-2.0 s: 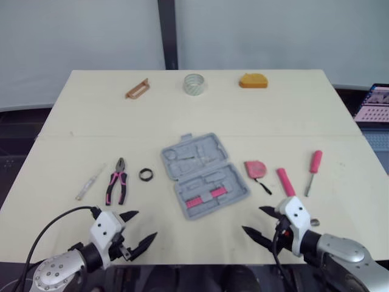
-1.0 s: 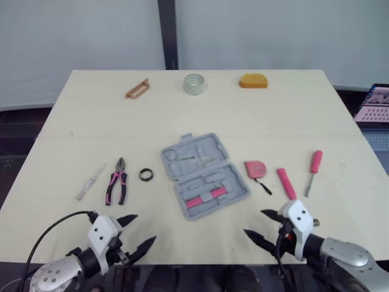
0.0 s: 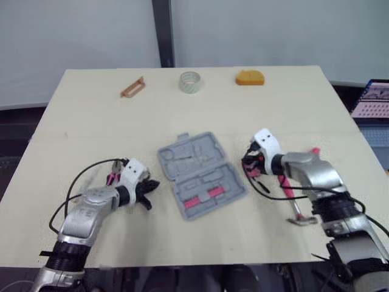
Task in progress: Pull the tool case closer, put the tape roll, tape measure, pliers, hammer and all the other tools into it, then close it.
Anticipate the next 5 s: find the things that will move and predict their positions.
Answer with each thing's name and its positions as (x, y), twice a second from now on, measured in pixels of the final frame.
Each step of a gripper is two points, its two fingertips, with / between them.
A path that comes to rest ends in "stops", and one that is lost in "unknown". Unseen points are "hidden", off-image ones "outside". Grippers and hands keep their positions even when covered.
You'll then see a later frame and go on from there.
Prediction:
grey plastic tool case: (201, 176) (199, 175) (197, 175) (196, 173) (196, 173) (197, 182) (198, 197) (200, 209) (204, 219) (207, 225) (208, 228)
left gripper: (159, 181)/(159, 183) (167, 181)/(168, 182) (170, 180)/(170, 181) (171, 179)/(171, 181) (171, 179)/(171, 181) (170, 185)/(170, 186) (168, 198)/(168, 199) (169, 207)/(169, 208) (171, 215)/(171, 217) (174, 220)/(174, 221) (176, 223)/(176, 225)
right gripper: (243, 159)/(242, 161) (234, 159)/(233, 161) (227, 160)/(227, 162) (223, 157)/(223, 159) (222, 156)/(222, 158) (224, 168)/(224, 169) (226, 184)/(226, 185) (228, 198)/(228, 199) (232, 208)/(232, 209) (236, 214)/(236, 215) (238, 218)/(238, 219)

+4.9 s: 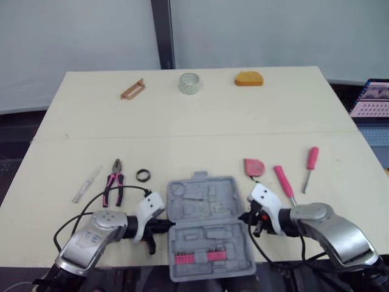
left gripper: (176, 223)/(176, 224) (176, 224)/(176, 225) (176, 224)/(176, 226) (176, 224)/(176, 226) (176, 225)/(176, 226) (160, 229)/(162, 234) (131, 221)/(141, 243) (116, 224)/(130, 253) (112, 218)/(124, 246) (119, 195)/(129, 217) (130, 181)/(140, 194)
right gripper: (238, 218)/(238, 219) (238, 219)/(238, 221) (238, 220)/(238, 221) (238, 221)/(238, 222) (239, 222)/(239, 223) (252, 218)/(251, 222) (267, 215)/(262, 229) (275, 213)/(266, 236) (267, 206)/(256, 234) (258, 199)/(248, 228) (256, 197)/(248, 226)

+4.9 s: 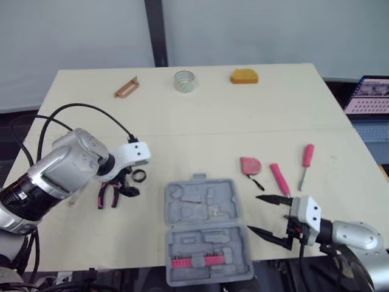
black tape roll: (139, 176) (140, 175) (140, 175) (143, 177) (146, 179) (153, 182) (171, 188) (175, 188) (176, 189) stops
left gripper: (129, 181)/(139, 193) (134, 180)/(142, 194) (139, 179)/(145, 195) (143, 181)/(147, 192) (147, 183)/(149, 190) (154, 186)/(154, 190) (171, 191)/(171, 195) (176, 191)/(175, 195) (177, 190)/(176, 195) (177, 179)/(178, 191) (179, 172)/(181, 189)
right gripper: (255, 196)/(247, 226) (259, 199)/(251, 228) (263, 204)/(255, 234) (264, 202)/(256, 232) (266, 200)/(257, 230) (268, 200)/(258, 229) (268, 206)/(258, 235) (266, 209)/(256, 238) (266, 211)/(257, 241) (267, 209)/(257, 239) (267, 207)/(257, 236)

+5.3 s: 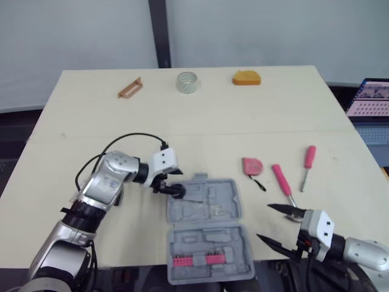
left gripper: (183, 173)/(183, 191) (186, 179)/(187, 186) (184, 181)/(185, 189) (183, 186)/(184, 193) (182, 187)/(183, 195) (180, 186)/(180, 194) (174, 188)/(174, 198) (155, 199)/(161, 216) (136, 210)/(148, 235) (142, 205)/(155, 233) (156, 197)/(167, 227)
right gripper: (267, 205)/(257, 234) (269, 207)/(258, 235) (270, 207)/(259, 237) (270, 207)/(259, 237) (270, 206)/(258, 235) (269, 203)/(256, 231) (267, 199)/(254, 227) (269, 198)/(254, 223) (271, 196)/(255, 220) (264, 188)/(249, 204) (254, 179)/(242, 184)

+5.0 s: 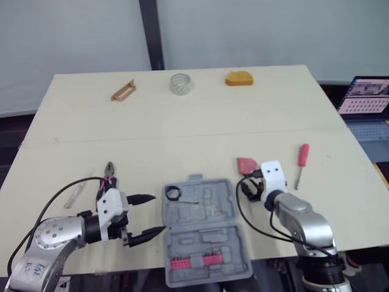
pink tape measure: (247, 166) (244, 165) (243, 164) (245, 180) (247, 195) (249, 213) (249, 220) stops
left gripper: (156, 197)/(167, 227) (154, 199)/(165, 228) (153, 200)/(163, 229) (154, 205)/(162, 237) (155, 211)/(160, 244) (158, 211)/(161, 246) (160, 211)/(163, 247) stops
right gripper: (254, 179)/(242, 184) (248, 178)/(238, 180) (242, 175)/(239, 176) (247, 194)/(245, 196) (253, 214)/(251, 216) (254, 234)/(251, 236) (259, 240)/(252, 245) (268, 236)/(254, 246) (277, 231)/(257, 247) (272, 225)/(256, 245) (263, 217)/(255, 242)

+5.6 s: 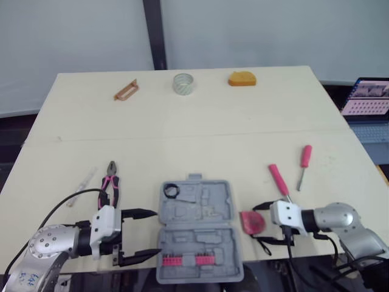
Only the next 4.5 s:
black tape roll: (171, 191) (171, 191) (170, 191) (170, 191) (168, 192) (165, 192) stops
pink tape measure: (252, 222) (255, 212) (258, 203) (248, 194) (225, 191) (217, 191) (212, 190) (211, 190) stops
left gripper: (158, 214)/(162, 249) (157, 210)/(162, 245) (156, 206)/(162, 240) (153, 202)/(161, 234) (150, 201)/(158, 231) (147, 202)/(156, 232) (145, 202)/(153, 232) stops
right gripper: (252, 209)/(254, 238) (255, 200)/(255, 226) (257, 191)/(255, 214) (247, 186)/(244, 204) (226, 186)/(223, 200) (219, 186)/(216, 200) (215, 184)/(212, 199) (213, 177)/(212, 198) (213, 178)/(211, 195) (213, 178)/(210, 192)

